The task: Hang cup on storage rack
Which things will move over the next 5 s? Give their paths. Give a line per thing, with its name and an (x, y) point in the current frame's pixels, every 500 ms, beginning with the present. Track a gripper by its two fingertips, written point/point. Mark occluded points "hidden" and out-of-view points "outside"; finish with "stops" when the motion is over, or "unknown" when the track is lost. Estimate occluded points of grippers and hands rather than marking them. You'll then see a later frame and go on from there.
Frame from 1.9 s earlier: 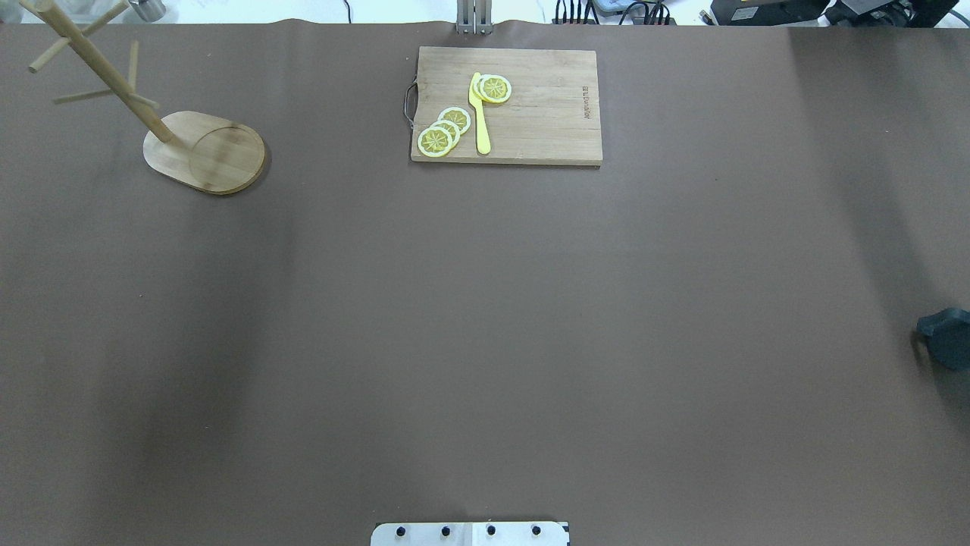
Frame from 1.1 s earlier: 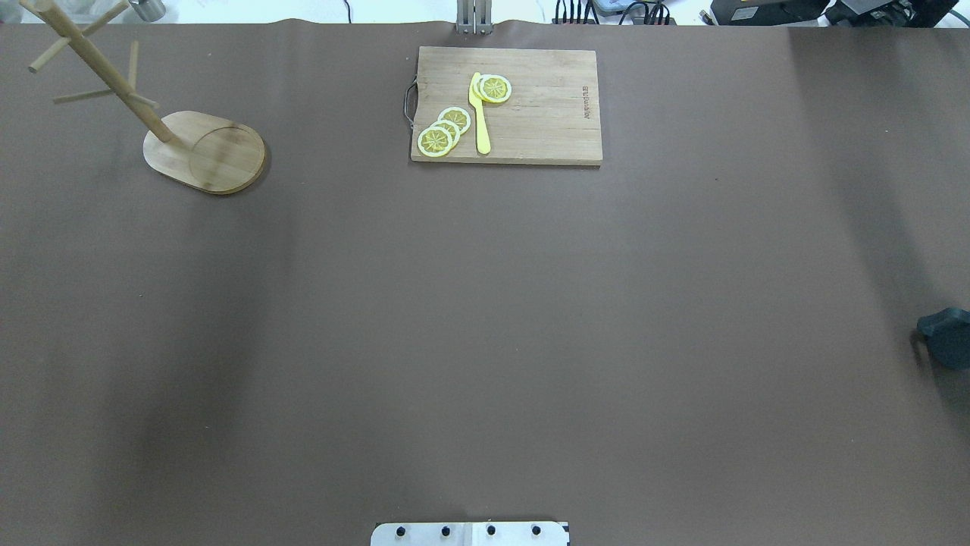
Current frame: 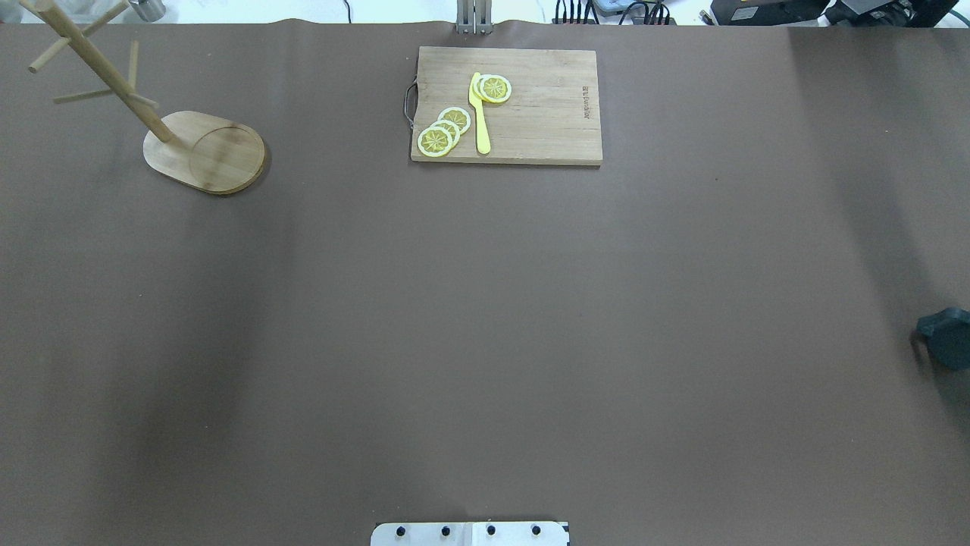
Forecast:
dark teal mug: (953, 338) (953, 338) (953, 338) (953, 338) (953, 338) (953, 338) (953, 337) (952, 335) (952, 332) (949, 276) (938, 220)

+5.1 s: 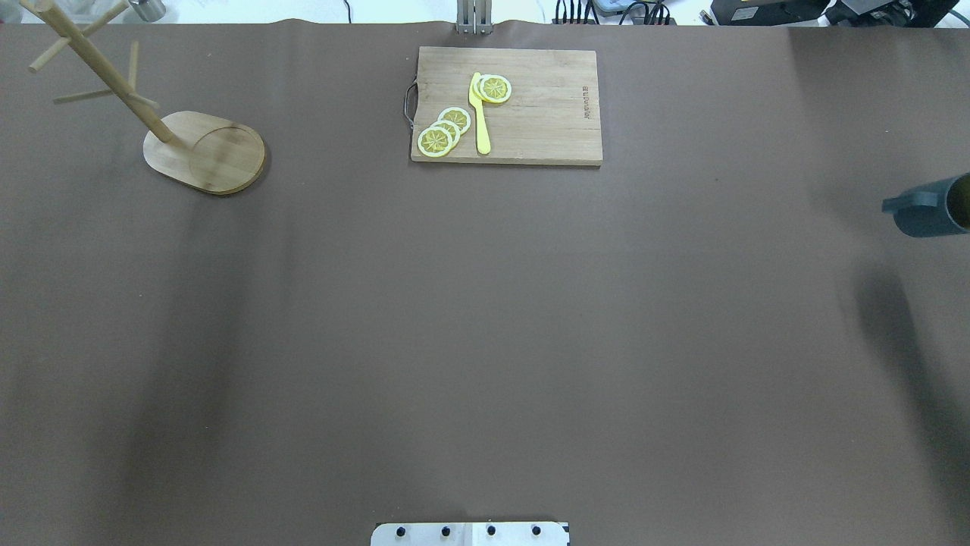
dark teal mug: (934, 206) (870, 179) (755, 171) (637, 207) (565, 241) (515, 274) (475, 303) stops
robot's left gripper: outside outside outside outside outside outside outside outside outside outside (88, 160)/(117, 193)
robot's right gripper: outside (921, 195)/(923, 196) (799, 171)/(802, 171) (670, 196)/(673, 195) (569, 220)/(572, 220) (511, 259)/(513, 259) (505, 293)/(508, 293) (480, 291)/(517, 288) (505, 228)/(568, 232) (572, 190)/(633, 200) (587, 188)/(647, 197)

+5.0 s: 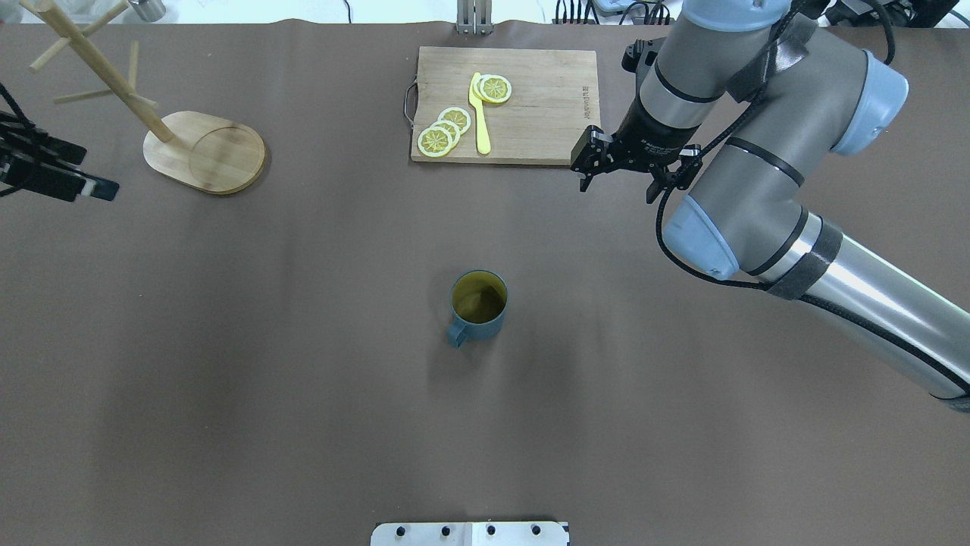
dark teal mug: (477, 306) (477, 306) (477, 306) (477, 306) (477, 306) (477, 306) (477, 306) (477, 306) (474, 293) (470, 277) (458, 237)
robot's left gripper: (84, 158)/(114, 191) (227, 222)/(257, 254) (315, 278)/(351, 311) (389, 320)/(431, 354) (417, 327)/(460, 361) (420, 323)/(463, 358) (424, 324)/(467, 357) (436, 327)/(471, 353) (449, 330)/(468, 343) (452, 327)/(463, 335) (449, 277)/(460, 283)

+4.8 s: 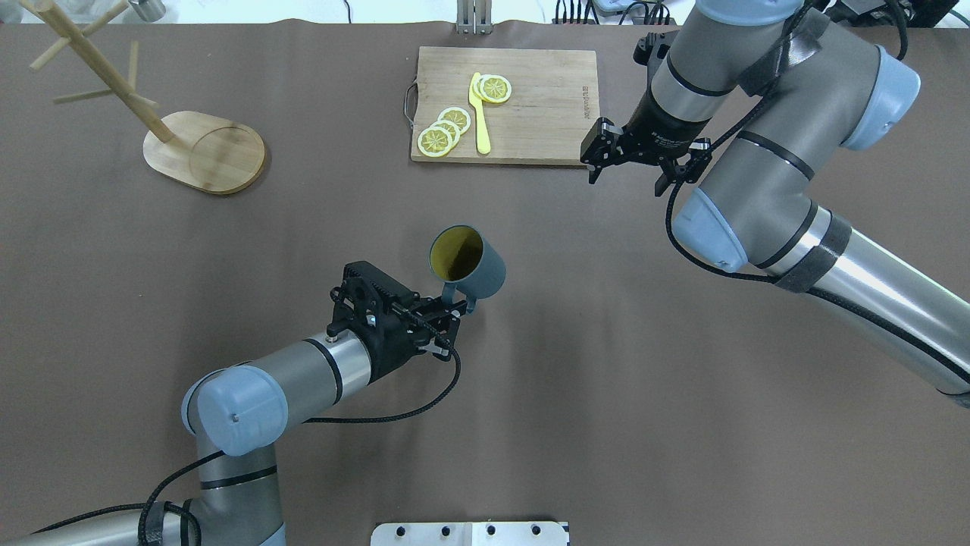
dark teal mug: (467, 265) (436, 174) (401, 91) (351, 29) hidden hidden hidden hidden hidden hidden hidden
robot's left gripper: (452, 297)/(462, 304) (431, 218)/(442, 222) (394, 125)/(403, 122) (335, 41)/(336, 30) (262, 4)/outside outside outside outside outside outside outside

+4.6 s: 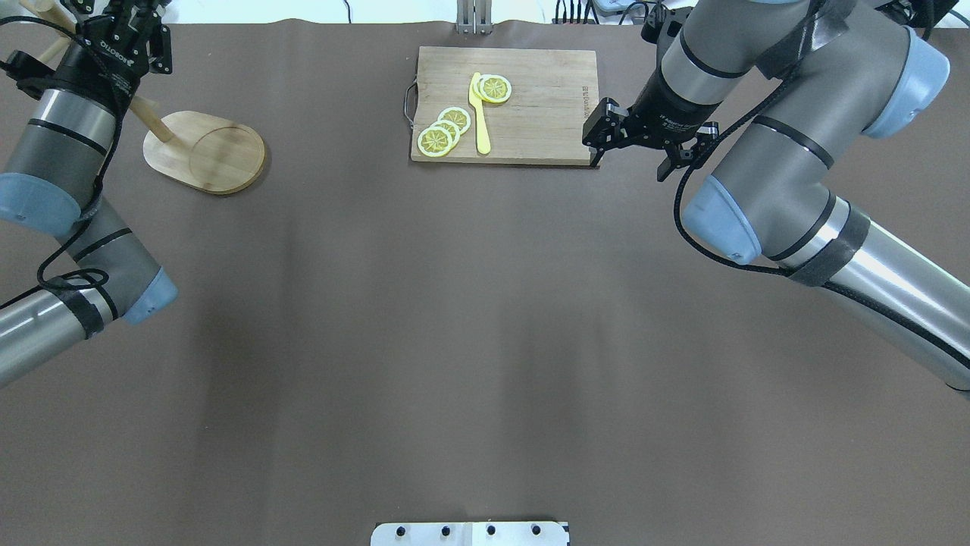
dark teal mug: hidden hidden (144, 0) (141, 3) (131, 16) (127, 24) stops
robot's left gripper: outside outside outside (142, 11)/outside (129, 26)/(115, 15) (131, 33)/(114, 19) (146, 54)/(90, 8) (122, 62)/(56, 11) (72, 72)/outside (33, 16)/outside outside

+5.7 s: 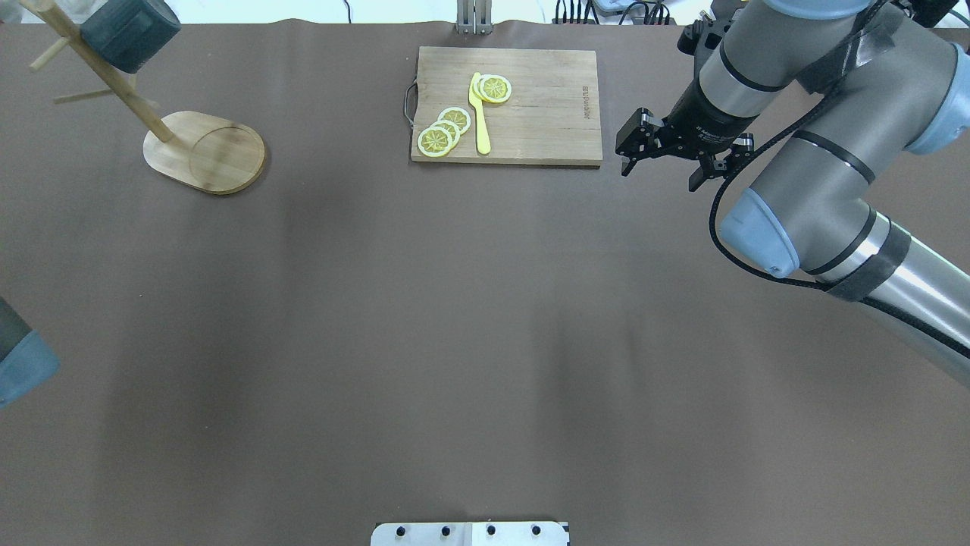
robot's right gripper: (629, 172)/(691, 185) (641, 177)/(703, 190) (642, 178)/(704, 192) (641, 178)/(703, 192) (653, 177)/(715, 192) (818, 142)/(884, 150) outside outside outside outside outside

